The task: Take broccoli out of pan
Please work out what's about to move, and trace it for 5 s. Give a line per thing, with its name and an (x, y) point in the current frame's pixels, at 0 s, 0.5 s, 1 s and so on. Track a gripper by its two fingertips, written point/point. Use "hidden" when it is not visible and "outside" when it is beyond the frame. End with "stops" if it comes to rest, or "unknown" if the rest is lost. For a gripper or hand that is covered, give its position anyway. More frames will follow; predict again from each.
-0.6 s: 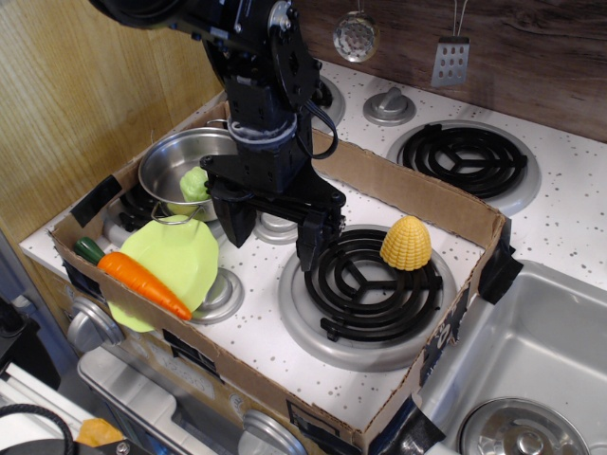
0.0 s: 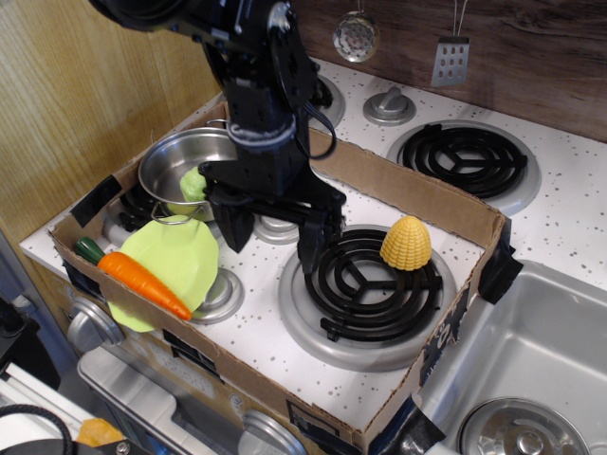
green toy broccoli: (201, 185) (201, 185) (201, 185) (201, 185) (201, 185) (201, 185) (199, 182) (193, 176) (187, 158) (191, 118) (222, 141)
black robot gripper: (237, 251)/(308, 273) (216, 221)/(287, 235) (194, 192)/(266, 198) (175, 168)/(247, 168) (163, 169)/(234, 170) (154, 175)/(224, 171) (155, 185)/(221, 177) (169, 195)/(220, 191) (178, 182)/(205, 179) (180, 151)/(207, 149) (211, 174)/(239, 170)

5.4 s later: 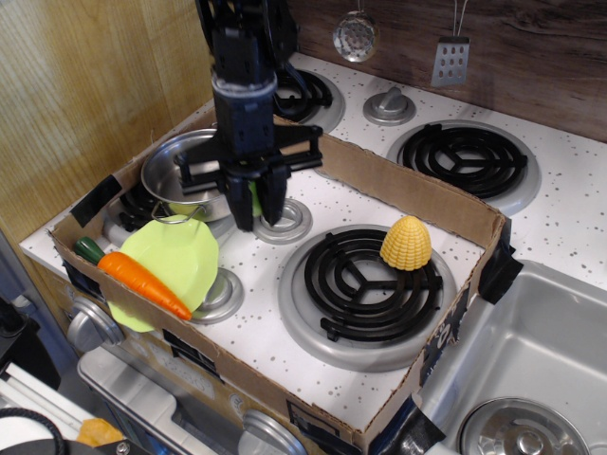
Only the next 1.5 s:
green toy broccoli: (254, 197) (258, 247) (251, 249) (238, 252)
black robot gripper: (246, 230)/(272, 225) (254, 282)/(282, 273) (248, 282)/(285, 270) (230, 264)/(302, 244)

